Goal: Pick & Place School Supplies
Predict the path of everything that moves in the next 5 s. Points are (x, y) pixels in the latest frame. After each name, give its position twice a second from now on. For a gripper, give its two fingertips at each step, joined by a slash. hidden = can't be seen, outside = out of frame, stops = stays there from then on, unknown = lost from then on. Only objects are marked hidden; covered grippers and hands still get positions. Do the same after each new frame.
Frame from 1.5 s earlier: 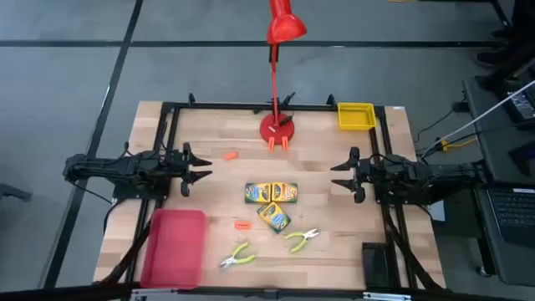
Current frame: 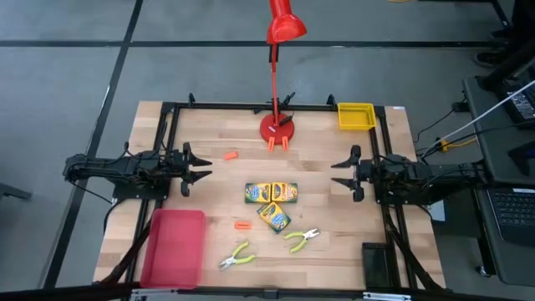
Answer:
robot's left gripper: (213, 165)/(213, 172) (213, 165)/(213, 172) (213, 165)/(213, 172) (200, 138)/(196, 139) (184, 139)/(178, 146) (207, 150)/(209, 158) (216, 171)/(219, 178) (222, 182)/(224, 188) (233, 188)/(235, 193) stops
robot's right gripper: (331, 177)/(331, 166) (333, 173)/(331, 166) (348, 150)/(341, 150) (337, 156)/(331, 153) (327, 167)/(324, 160) (336, 173)/(341, 164) (322, 189)/(326, 181) (315, 197)/(320, 190) (312, 199)/(316, 191) (309, 201)/(311, 195) (306, 194)/(306, 190)

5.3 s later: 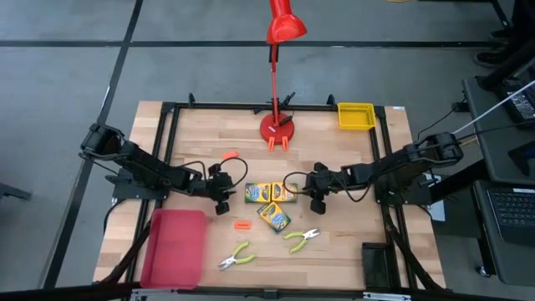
yellow and green crayon box: (284, 192) (280, 190) (275, 187) stops
robot's left gripper: (235, 188)/(236, 192) (244, 190)/(245, 194) (250, 190)/(251, 195) (249, 189)/(250, 194) (248, 189)/(249, 193) (251, 186)/(252, 191) (252, 187)/(254, 191) (253, 187)/(254, 192) (247, 181)/(248, 186) (240, 178)/(240, 184) (248, 179)/(246, 185)
robot's right gripper: (302, 194)/(303, 190) (297, 197)/(297, 193) (292, 195)/(293, 191) (293, 195)/(293, 191) (286, 198)/(286, 194) (276, 195)/(277, 190) (275, 198)/(275, 194) (266, 197)/(267, 192) (265, 195)/(269, 186) (270, 191)/(275, 183) (284, 194)/(291, 188)

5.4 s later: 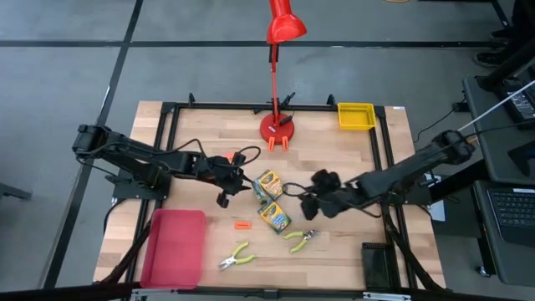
yellow and green crayon box: (261, 193) (261, 193) (261, 193) (261, 193) (261, 192) (261, 191) (252, 194) (229, 201) (207, 207) (195, 212) (191, 215)
robot's left gripper: (254, 183)/(252, 188) (257, 184)/(255, 189) (260, 180)/(258, 185) (260, 180)/(258, 185) (259, 182)/(257, 185) (258, 182)/(258, 183) (257, 180)/(257, 180) (227, 186)/(227, 186) (196, 201)/(196, 201) (182, 212)/(182, 212) (178, 216)/(178, 216)
robot's right gripper: (300, 197)/(307, 189) (316, 196)/(324, 190) (318, 197)/(327, 191) (319, 197)/(327, 191) (319, 197)/(327, 191) (319, 198)/(327, 192) (317, 197)/(325, 191) (316, 194)/(324, 189) (315, 190)/(323, 185) stops

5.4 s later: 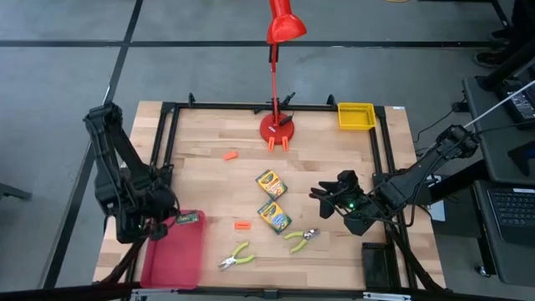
robot's left gripper: (180, 213)/(180, 213) (184, 213)/(184, 213) (183, 211)/(184, 215) (188, 188)/(190, 196) (220, 171)/(223, 178) (234, 162)/(236, 167) (232, 158)/(234, 162) stops
robot's right gripper: (311, 189)/(319, 183) (311, 190)/(319, 184) (310, 194)/(318, 188) (310, 193)/(317, 187) (292, 197)/(299, 192) (278, 198)/(284, 196) (282, 195)/(285, 194) (282, 192)/(282, 192) (287, 200)/(287, 200) (281, 196)/(281, 196) (283, 191)/(283, 191)

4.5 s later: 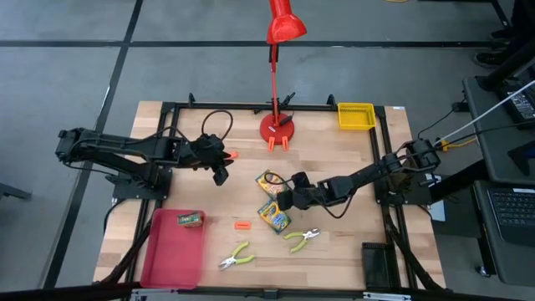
yellow and green crayon box: (272, 185) (272, 185) (272, 185) (272, 185) (272, 185) (276, 189) (280, 193) (283, 196) stops
robot's left gripper: (231, 157)/(234, 161) (231, 156)/(234, 160) (231, 155)/(234, 159) (231, 153)/(233, 157) (229, 154)/(232, 158) (229, 154)/(231, 158) (238, 167)/(240, 173) (259, 180)/(260, 188) (271, 187)/(272, 195) (275, 192)/(275, 200) (276, 193)/(276, 201)

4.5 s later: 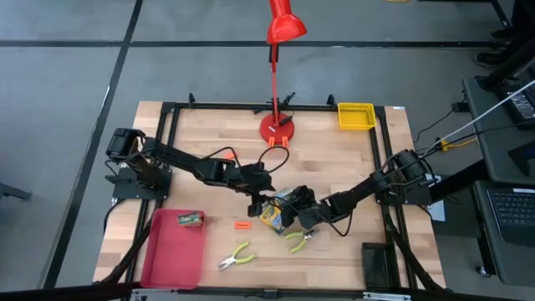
yellow and green crayon box: (283, 196) (283, 197) (282, 194) (281, 178) (272, 166) (235, 175) (202, 196) (185, 220) (180, 238) (182, 250) (187, 245)
robot's left gripper: (275, 192)/(275, 200) (276, 193)/(276, 201) (278, 188)/(278, 196) (277, 184)/(277, 184) (271, 162)/(271, 162) (228, 174)/(228, 174) (195, 194)/(195, 194) (177, 217)/(177, 217) (173, 237)/(173, 237) (175, 253)/(175, 253) (181, 244)/(181, 244)

